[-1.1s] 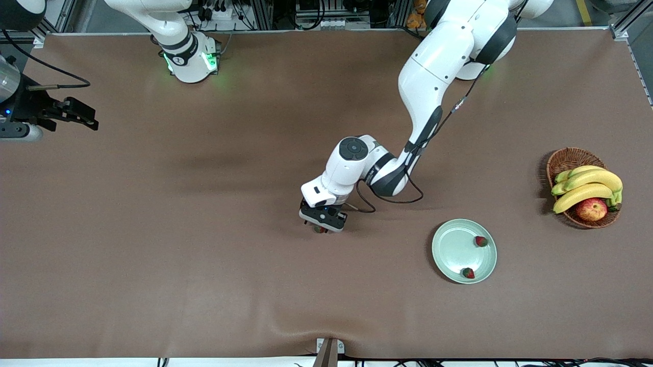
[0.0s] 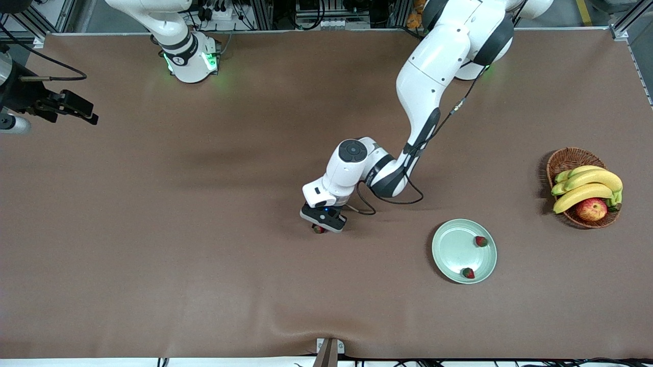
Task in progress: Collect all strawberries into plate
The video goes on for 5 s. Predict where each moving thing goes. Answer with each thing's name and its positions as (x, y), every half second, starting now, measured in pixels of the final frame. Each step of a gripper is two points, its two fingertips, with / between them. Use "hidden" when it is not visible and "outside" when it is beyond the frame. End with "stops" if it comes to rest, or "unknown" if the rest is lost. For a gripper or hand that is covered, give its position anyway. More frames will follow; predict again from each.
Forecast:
red strawberry: (318, 228) (327, 234) (340, 243) hidden hidden hidden hidden hidden hidden hidden (471, 236)
robot's left gripper: (315, 224)/(324, 228) (315, 228)/(323, 232) (332, 240)/(341, 243) (376, 245)/(385, 248) (429, 234)/(439, 236) (461, 232)/(470, 234) (458, 233)/(476, 236) (463, 236)/(493, 240) (476, 242)/(508, 245) (495, 245)/(529, 247) (513, 224)/(552, 226)
robot's right gripper: (58, 119)/(96, 121) (52, 120)/(91, 121) (52, 120)/(90, 120) (40, 132)/(81, 129) (37, 141)/(79, 136) (35, 141)/(77, 135) (38, 134)/(78, 134) stops

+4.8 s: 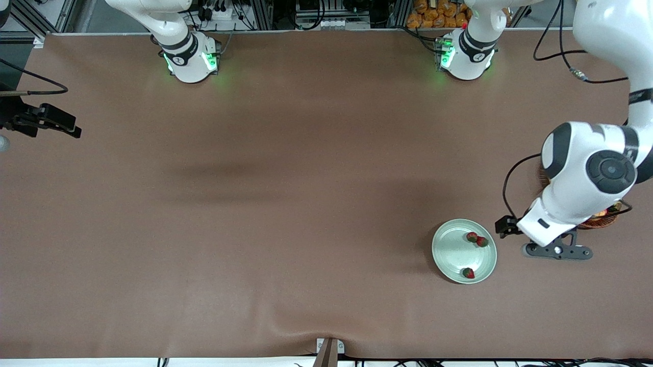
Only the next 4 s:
robot's left gripper: (503, 235)/(539, 237) (515, 210)/(555, 210) (527, 184)/(570, 182) (536, 138)/(582, 136) (552, 131)/(600, 128) (563, 132)/(611, 128) stops

